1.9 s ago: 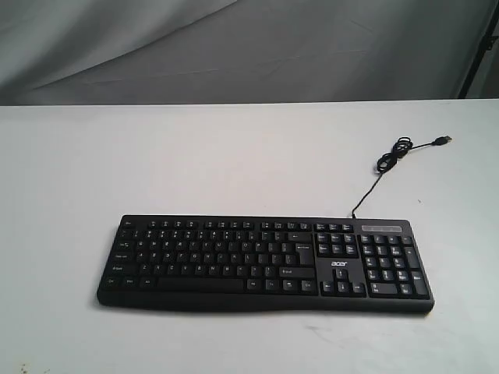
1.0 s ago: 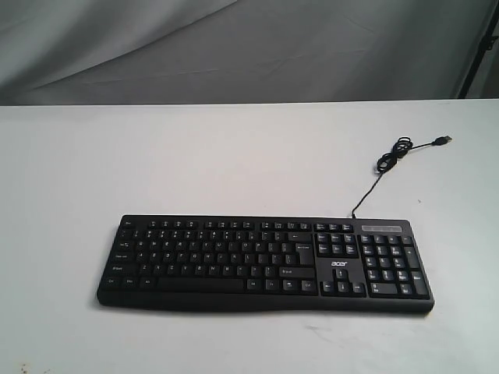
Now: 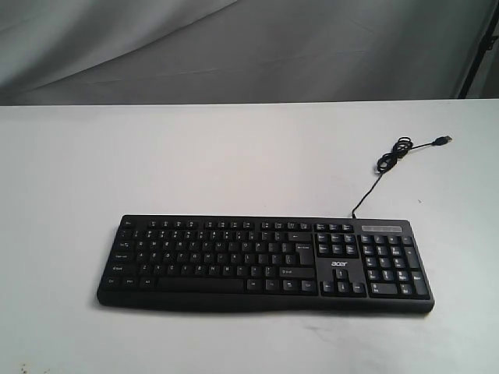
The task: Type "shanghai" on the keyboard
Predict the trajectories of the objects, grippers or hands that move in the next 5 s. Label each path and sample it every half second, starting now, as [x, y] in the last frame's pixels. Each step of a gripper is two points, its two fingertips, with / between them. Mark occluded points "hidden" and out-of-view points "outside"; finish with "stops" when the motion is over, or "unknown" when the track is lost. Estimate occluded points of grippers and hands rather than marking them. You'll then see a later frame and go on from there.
robot's right gripper: outside [317, 36]/[317, 36] [167, 195]/[167, 195] [146, 242]/[146, 242] [145, 244]/[145, 244] [146, 251]/[146, 251] [145, 241]/[145, 241] [190, 245]/[190, 245] [199, 244]/[199, 244] [200, 252]/[200, 252] [201, 258]/[201, 258]

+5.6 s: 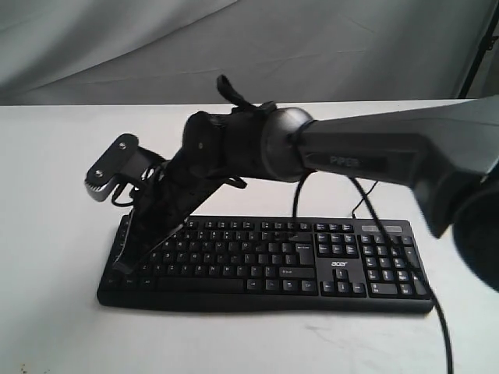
robot's right gripper: [137, 234]/[137, 234] [128, 248]/[128, 248] [132, 253]/[132, 253] [133, 255]/[133, 255] [200, 251]/[200, 251] [202, 263]/[202, 263] [208, 266]/[208, 266] [209, 267]/[209, 267] [202, 247]/[202, 247] [191, 248]/[191, 248] [191, 253]/[191, 253]

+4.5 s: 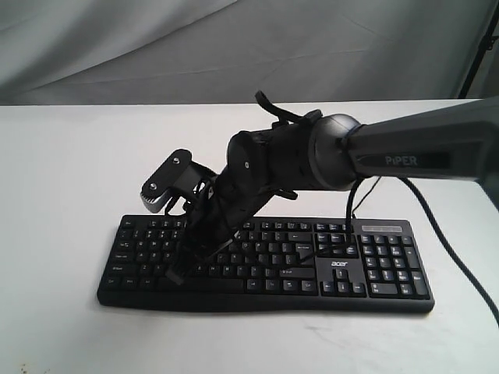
robot's right gripper: [191, 248]/[191, 248] [191, 253]/[191, 253] [190, 253]/[190, 253] [197, 252]/[197, 252] [201, 250]/[201, 250] [201, 250]/[201, 250] [135, 246]/[135, 246] [134, 254]/[134, 254] [133, 256]/[133, 256] [176, 233]/[176, 233] [226, 238]/[226, 238]

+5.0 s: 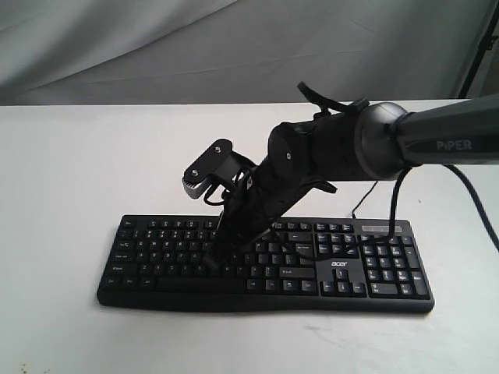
robot's right gripper: [226, 238]/[226, 238] [226, 241]/[226, 241] [227, 243]/[227, 243] [225, 231]/[225, 231] [276, 121]/[276, 121] outside outside stops

